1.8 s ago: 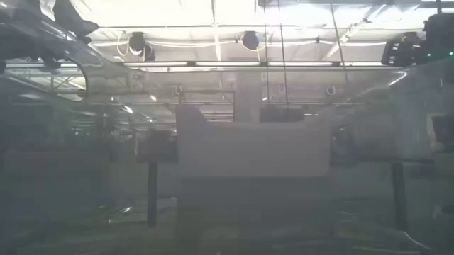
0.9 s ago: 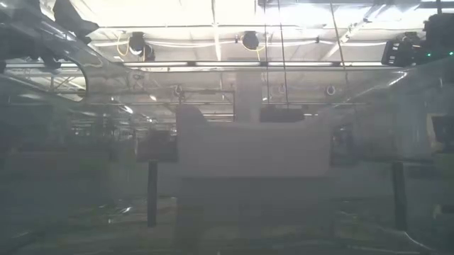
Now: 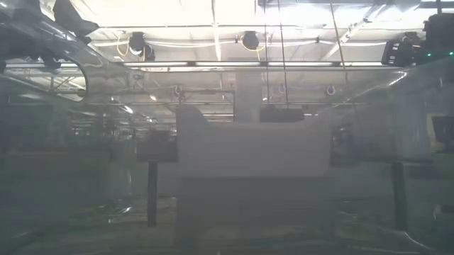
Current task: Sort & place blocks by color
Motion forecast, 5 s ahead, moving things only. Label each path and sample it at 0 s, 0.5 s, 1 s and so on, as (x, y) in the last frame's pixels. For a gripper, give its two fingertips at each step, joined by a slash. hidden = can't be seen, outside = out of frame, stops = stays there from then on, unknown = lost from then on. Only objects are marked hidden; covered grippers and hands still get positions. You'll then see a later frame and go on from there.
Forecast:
robot's left gripper: (93, 38)/(100, 26) (93, 38)/(100, 26) (93, 38)/(100, 26) (93, 38)/(100, 26) (91, 36)/(97, 22) (98, 27)/(98, 9) (122, 47)/(128, 35) (131, 104)/(142, 97) (128, 126)/(140, 121) (127, 141)/(139, 139) (126, 152)/(136, 153)

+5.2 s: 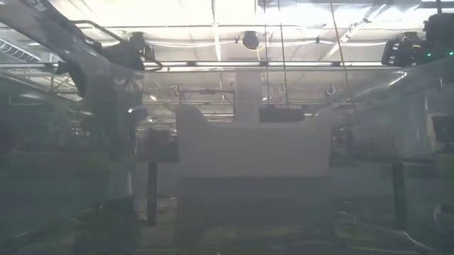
yellow block: (113, 157) (157, 140) (195, 57) (207, 55) (232, 86) (226, 115) hidden hidden hidden hidden hidden
light blue block: (125, 155) (125, 155) (125, 155) (125, 155) (125, 155) (125, 155) (125, 155) (125, 155) (125, 155) (142, 135) (164, 111)
robot's left gripper: (129, 151)/(135, 152) (167, 121)/(173, 118) (193, 55)/(197, 49) (199, 49)/(202, 42) (228, 85)/(235, 82) (214, 111)/(228, 105) (199, 96)/(212, 94) (128, 124)/(142, 128) (116, 147)/(135, 152) (113, 163)/(128, 167) (130, 152)/(142, 154)
robot's right gripper: (398, 57)/(415, 58) (398, 57)/(415, 58) (398, 57)/(415, 58) (398, 57)/(415, 58) (397, 56)/(414, 59) (399, 53)/(414, 59) (366, 59)/(375, 67) (354, 67)/(361, 76) (350, 79)/(359, 89) stops

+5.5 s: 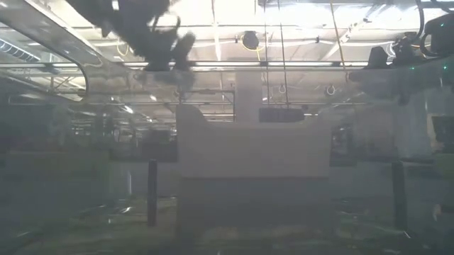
light blue block: (185, 86) (213, 25) (226, 46) (238, 86) hidden hidden hidden hidden hidden hidden hidden
purple block: (369, 156) (369, 156) (369, 156) (369, 156) (369, 156) (369, 156) (369, 156) (369, 156) (369, 156) (362, 151) (322, 103)
robot's left gripper: (189, 85)/(197, 80) (215, 19)/(221, 9) (233, 48)/(238, 35) (234, 99)/(245, 81) (236, 78)/(245, 60) (226, 40)/(230, 22) (211, 49)/(215, 36) (205, 59)/(211, 48) (204, 61)/(210, 51) stops
robot's right gripper: (350, 80)/(359, 89) (350, 79)/(359, 90) (347, 78)/(354, 89) (339, 63)/(341, 75) (329, 70)/(330, 79) (326, 119)/(333, 123) (328, 141)/(338, 144) (337, 158)/(345, 157) (343, 165)/(349, 164) (344, 164)/(347, 164) (293, 102)/(295, 105)

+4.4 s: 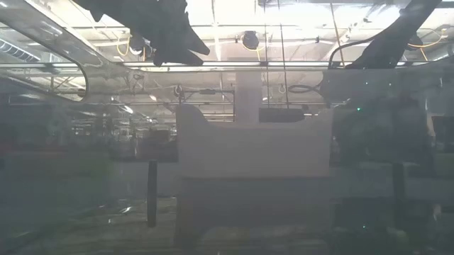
purple block: (369, 156) (332, 120) (281, 35) hidden hidden hidden (397, 225) (402, 234) stops
robot's left gripper: (203, 63)/(209, 53) (203, 64)/(209, 53) (203, 64)/(209, 53) (203, 64)/(208, 53) (199, 69)/(205, 59) (188, 80)/(194, 68) (148, 100)/(154, 89) (109, 115)/(101, 110) (102, 148)/(88, 153) (90, 169)/(87, 171) (136, 121)/(137, 121)
robot's right gripper: (345, 165)/(348, 164) (307, 122)/(309, 124) (268, 27)/(267, 32) outside outside outside outside outside outside outside outside

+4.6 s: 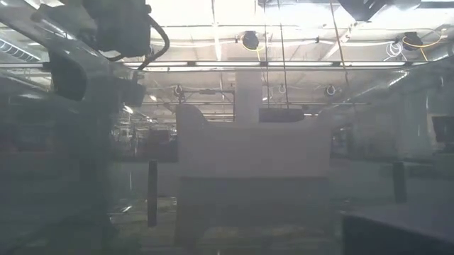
green block: (91, 166) hidden hidden hidden (218, 49) (219, 100) hidden hidden hidden hidden hidden
robot's left gripper: (94, 166)/(91, 168) (158, 98)/(159, 96) outside outside (226, 61)/(229, 59) (220, 106)/(223, 104) (216, 110)/(225, 106) (206, 102)/(215, 89) (87, 116)/(99, 110) (66, 131)/(77, 132) (54, 142)/(65, 147)
robot's right gripper: outside outside outside outside/(261, 12) outside/(259, 5) (261, 11)/(268, 21) (262, 17)/(271, 24) (261, 33)/(270, 36) (257, 47)/(267, 47) (257, 49)/(267, 48) (255, 48)/(263, 49)

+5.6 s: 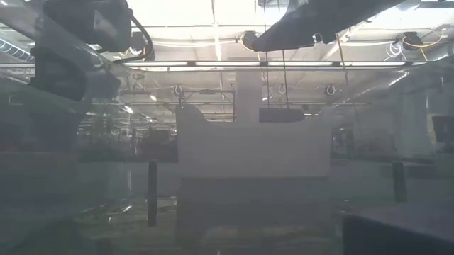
teal block: (64, 165) (64, 165) (64, 165) (80, 149) (161, 66) (208, 16) (207, 16) hidden hidden hidden (258, 37)
robot's left gripper: (53, 145)/(67, 148) (66, 147)/(82, 147) (61, 162)/(80, 162) (70, 160)/(80, 160) (175, 75)/(182, 70) (214, 17)/(216, 11) (215, 8)/(213, 10) outside outside outside (191, 41)/(199, 39)
robot's right gripper: (255, 48)/(263, 49) (255, 48)/(263, 50) (255, 49)/(263, 50) (256, 49)/(263, 50) (254, 45)/(263, 47) (246, 31)/(258, 43) outside/(220, 21) outside/(215, 1) outside outside/(218, 15) (251, 42)/(251, 52)

